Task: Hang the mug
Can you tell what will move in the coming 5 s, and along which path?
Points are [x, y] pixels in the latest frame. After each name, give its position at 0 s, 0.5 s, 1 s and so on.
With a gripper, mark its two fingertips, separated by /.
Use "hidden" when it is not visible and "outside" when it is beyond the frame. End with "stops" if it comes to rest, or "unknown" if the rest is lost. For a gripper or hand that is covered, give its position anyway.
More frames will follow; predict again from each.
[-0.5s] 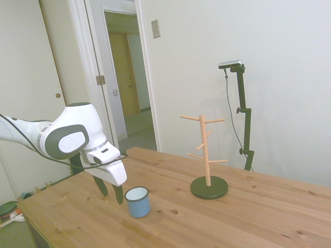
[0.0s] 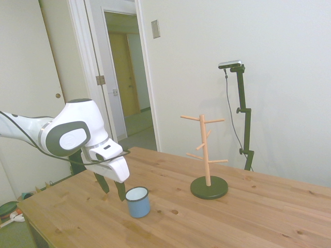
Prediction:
blue enamel mug: [138, 202] [138, 202] [138, 202] [138, 202] [138, 202] [138, 202] [137, 197] [145, 170] [153, 142] [165, 128] [168, 123]
gripper: [123, 198]/[108, 191] [131, 187]/[117, 182] [133, 195]/[119, 189] [135, 199]/[121, 193] [133, 199]/[124, 195] [131, 198]/[127, 196] [130, 198]/[130, 198] [135, 171]/[135, 171] [146, 137]/[146, 137] [159, 125]/[159, 125] [161, 122]/[161, 122]

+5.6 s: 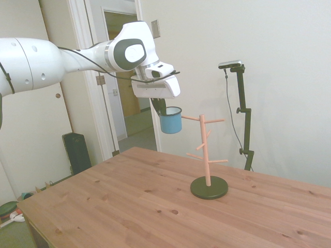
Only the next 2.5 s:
blue enamel mug: [171, 120] [176, 115] [185, 116] [188, 121] [189, 127] [189, 133]
gripper: [163, 118]/[163, 118] [171, 113]/[171, 113] [178, 114]/[178, 114] [180, 116]/[180, 116] [181, 118]/[179, 117] [177, 117]/[169, 115]

